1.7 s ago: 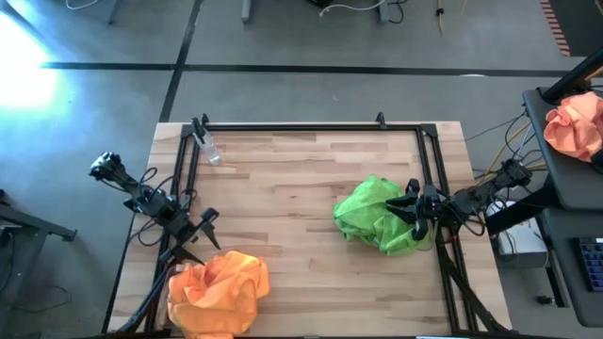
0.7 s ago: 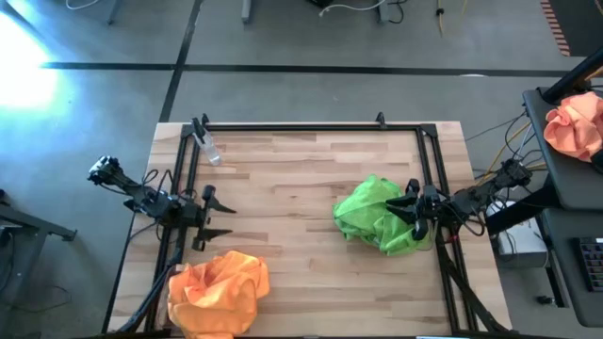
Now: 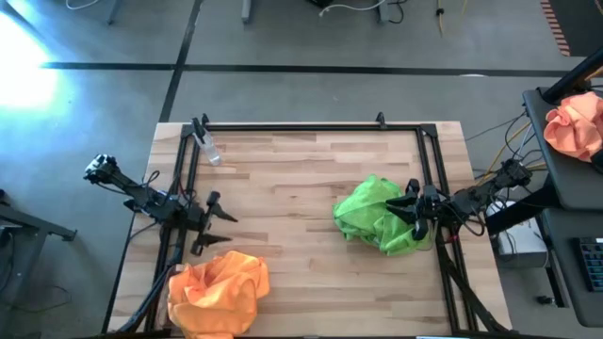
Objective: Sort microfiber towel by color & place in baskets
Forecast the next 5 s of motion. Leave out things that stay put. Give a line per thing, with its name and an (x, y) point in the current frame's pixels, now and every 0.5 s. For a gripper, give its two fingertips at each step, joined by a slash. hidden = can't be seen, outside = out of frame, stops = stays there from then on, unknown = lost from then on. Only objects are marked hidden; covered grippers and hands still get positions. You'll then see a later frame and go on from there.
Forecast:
robot's left gripper: (238, 223)/(233, 239) (232, 238)/(223, 253) stops

